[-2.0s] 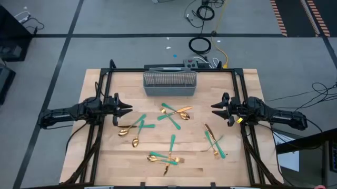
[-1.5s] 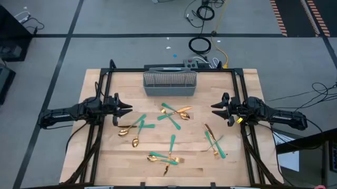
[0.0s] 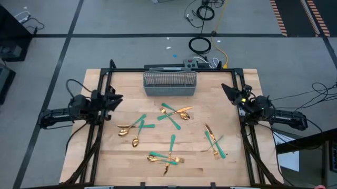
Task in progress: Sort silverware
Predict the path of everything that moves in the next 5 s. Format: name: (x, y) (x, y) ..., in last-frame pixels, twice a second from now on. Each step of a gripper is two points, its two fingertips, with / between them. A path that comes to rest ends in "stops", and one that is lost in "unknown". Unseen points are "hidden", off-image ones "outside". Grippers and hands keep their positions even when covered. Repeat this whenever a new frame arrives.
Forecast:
gray cutlery basket: (170, 82) (170, 82) (170, 82) (170, 82) (170, 82) (169, 81) (168, 80) (167, 76) (167, 73) stops
robot's left gripper: (122, 96)/(122, 99) (92, 78)/(92, 81) (110, 77)/(111, 79) (109, 79)/(111, 80) (111, 81)/(112, 82) (111, 82)/(113, 83) (112, 82)/(113, 84) (112, 82)/(113, 84) (120, 88)/(121, 90) (141, 95)/(143, 97) (148, 90)/(150, 92)
robot's right gripper: (222, 86)/(221, 85) (229, 84)/(228, 79) (190, 105)/(192, 98) (175, 107)/(178, 100) (172, 108)/(175, 101) (171, 111)/(174, 104) (169, 108)/(172, 101) (170, 92)/(173, 85) (163, 90)/(167, 84) (155, 86)/(158, 78) (153, 79)/(156, 71)

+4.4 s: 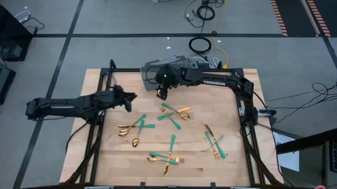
gold spoon with green handle: (177, 111) (177, 111) (177, 111) (177, 111) (177, 111) (177, 111) (177, 111) (181, 93) (187, 71) (192, 54) (192, 58)
robot's left gripper: (137, 94)/(139, 96) (148, 91)/(150, 93) (148, 85)/(150, 87) (148, 78)/(150, 80) (155, 88)/(156, 89) (144, 85)/(143, 86) (136, 83)/(135, 85) (133, 82)/(132, 84) (131, 82)/(130, 84) (133, 82)/(132, 84) (133, 81)/(133, 82)
robot's right gripper: (155, 88)/(158, 81) (153, 79)/(156, 70) (157, 82)/(159, 73) (158, 83)/(160, 74) (175, 100)/(177, 92) (171, 110)/(173, 102) (171, 112)/(173, 105) (176, 108)/(176, 108) (177, 73)/(177, 73) (185, 51)/(185, 51) (185, 56)/(185, 56)

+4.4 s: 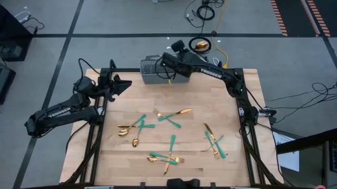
gold spoon with green handle: (192, 53) (192, 57) (192, 61) hidden hidden hidden hidden hidden (188, 70) stops
robot's right gripper: (187, 51)/(187, 51) (183, 54)/(183, 54) (190, 61)/(190, 61) (190, 65)/(186, 62) (188, 64)/(184, 60) (181, 59)/(179, 53) (167, 98)/(169, 91) (156, 110)/(157, 104) (154, 113)/(154, 107) (154, 113)/(154, 107) (155, 110)/(155, 110)

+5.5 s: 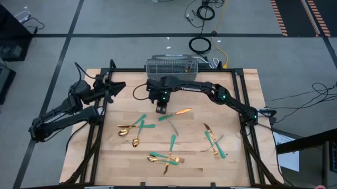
gold fork with green handle: (169, 122) (169, 122) (172, 116) hidden hidden hidden hidden hidden (172, 67) stops
robot's right gripper: (161, 107)/(162, 105) (161, 111)/(162, 105) (163, 106)/(163, 106) (153, 58)/(153, 58) (158, 40)/(158, 40) (161, 48)/(161, 48) (159, 53)/(160, 52) (156, 71)/(158, 66) (172, 108)/(172, 104) (171, 118)/(169, 114) (174, 116)/(174, 115)

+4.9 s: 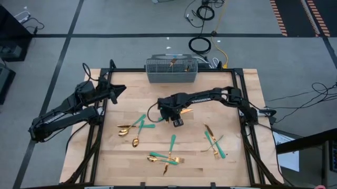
gold knife with green handle: (175, 114) (164, 97) (153, 80) (145, 66) (148, 65) (151, 65) (153, 64) (151, 63) stops
robot's left gripper: (125, 86)/(127, 87) (125, 86)/(126, 88) (125, 86)/(126, 88) (125, 86)/(126, 88) (125, 85)/(126, 87) (124, 84)/(125, 86) (124, 84)/(125, 86) (126, 91)/(127, 93) (127, 107)/(128, 109) (133, 119)/(135, 120) (133, 122)/(135, 124)
robot's right gripper: (174, 116)/(172, 113) (173, 113)/(173, 113) (157, 101)/(157, 101) (140, 56)/(140, 56) (147, 51)/(147, 51) (151, 58)/(151, 58) (150, 61)/(153, 58) (148, 90)/(148, 86) (157, 103)/(157, 99) (167, 98)/(167, 95) (171, 99)/(171, 95)

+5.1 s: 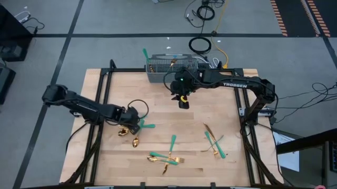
gold spoon with green handle: (132, 126) (131, 125) hidden (156, 95) (171, 86) (171, 86) (171, 86) (171, 86) (173, 83) (176, 80) (176, 80)
robot's left gripper: (134, 122)/(136, 124) (135, 122)/(135, 123) (146, 112)/(146, 112) (155, 82)/(155, 82) (154, 82)/(155, 83) (140, 79)/(142, 80) (138, 79)/(139, 80) (137, 79)/(139, 80) (137, 80)/(138, 81) (137, 80)/(139, 81) (155, 87)/(155, 88)
robot's right gripper: (171, 99)/(171, 95) (173, 100)/(172, 96) (179, 86)/(180, 82) (185, 81)/(186, 77) (182, 95)/(183, 89) (173, 93)/(174, 87) (181, 85)/(181, 83) (180, 86)/(180, 85) (179, 86)/(179, 86) (181, 90)/(181, 90) (190, 77)/(190, 77)

